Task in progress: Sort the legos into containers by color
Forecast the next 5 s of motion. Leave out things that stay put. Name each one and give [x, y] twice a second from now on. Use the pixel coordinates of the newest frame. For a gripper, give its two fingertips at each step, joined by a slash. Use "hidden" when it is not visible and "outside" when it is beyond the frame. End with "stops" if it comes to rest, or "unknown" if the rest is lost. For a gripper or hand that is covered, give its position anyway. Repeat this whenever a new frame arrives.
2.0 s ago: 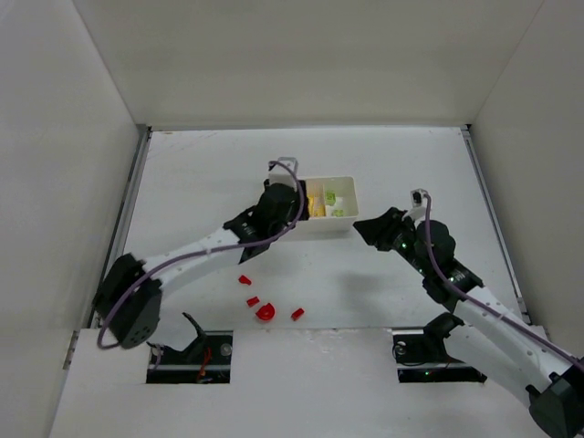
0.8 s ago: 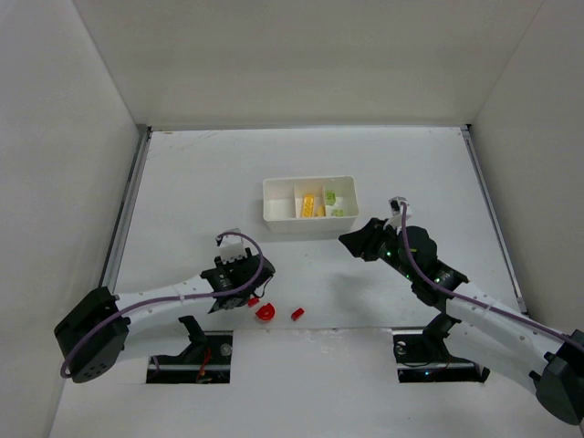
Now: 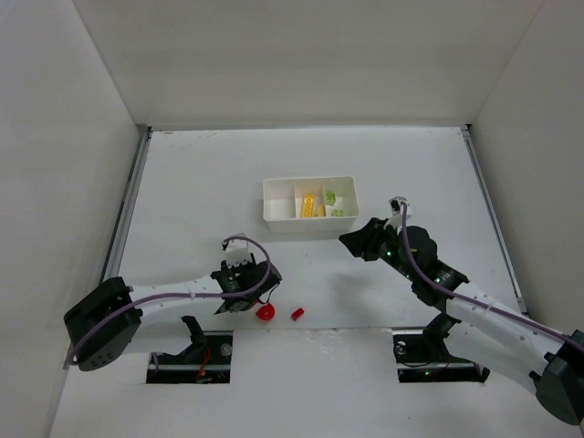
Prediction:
narrow red lego brick: [297, 314] [297, 314] [297, 314] [297, 314] [297, 314] hidden hidden hidden hidden [285, 218] [285, 218]
robot's left gripper: [241, 278]/[251, 276] [245, 269]/[252, 267] [253, 199]/[261, 196] [270, 189]/[285, 187] [266, 188]/[290, 186] [218, 236]/[240, 229] [216, 261]/[237, 254] [233, 279]/[254, 274] [237, 286]/[259, 282] [240, 289]/[259, 286] [243, 294]/[257, 293]
robot's right gripper: [340, 236]/[347, 236] [340, 236]/[347, 236] [340, 234]/[346, 234] [327, 258]/[339, 255] [305, 328]/[322, 315] [293, 319]/[308, 309] [292, 312]/[301, 306] [289, 211]/[299, 209] [270, 202]/[287, 199] [300, 224]/[316, 221] [292, 305]/[304, 297]

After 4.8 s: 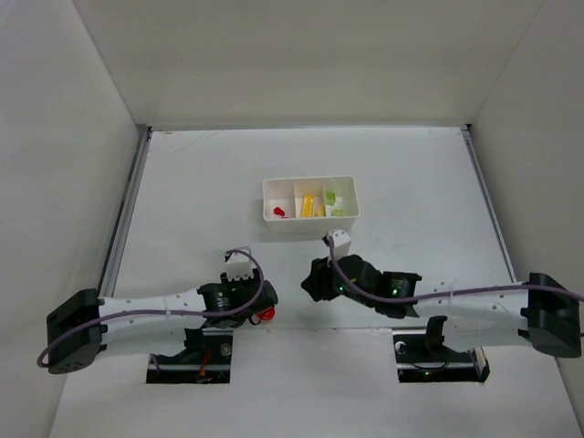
round red lego piece: [265, 312] [265, 312] [265, 312] [265, 312] [265, 312] hidden hidden [286, 247] [281, 192] [278, 216] [275, 217]
robot's left gripper: [243, 293]/[258, 291] [248, 293]/[256, 292] [243, 291]/[257, 289] [237, 286]/[252, 282] [200, 248]/[214, 237] [198, 240]/[214, 229] [206, 238]/[223, 228] [211, 240]/[228, 231] [231, 251]/[249, 245] [243, 271]/[267, 272] [241, 287]/[265, 290]
robot's right gripper: [302, 283]/[313, 278] [280, 324]/[294, 314] [270, 326]/[286, 316] [264, 324]/[280, 314] [259, 317]/[278, 306] [263, 311]/[276, 303] [273, 286]/[287, 279] [280, 262]/[293, 258] [277, 189]/[291, 188] [274, 200]/[293, 197] [300, 197]/[320, 194]

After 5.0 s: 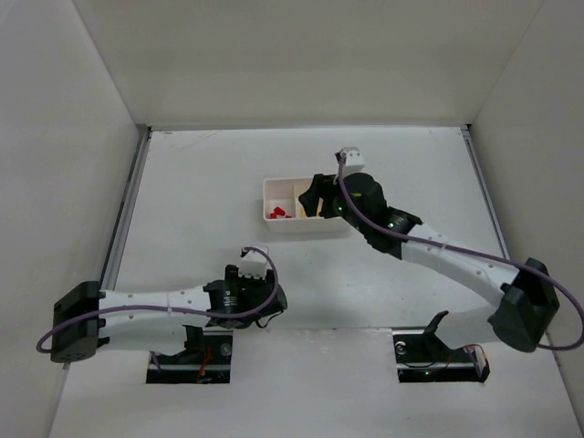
robot's left gripper: [241, 287]/[265, 290] [248, 292]/[266, 295] [253, 295]/[265, 297] [255, 295]/[262, 296] [244, 296]/[263, 298] [251, 302]/[263, 304] [255, 305]/[262, 306] [262, 275]/[270, 275] [263, 201]/[270, 199] [262, 193]/[296, 189] [192, 192]/[228, 175]
robot's right gripper: [300, 197]/[321, 194] [312, 218]/[332, 215] [313, 219]/[333, 216] [313, 219]/[333, 216] [312, 220]/[331, 217] [312, 220]/[331, 216] [312, 220]/[331, 216] [319, 220]/[338, 217] [334, 216]/[353, 216] [334, 218]/[353, 217] [345, 208]/[372, 210]

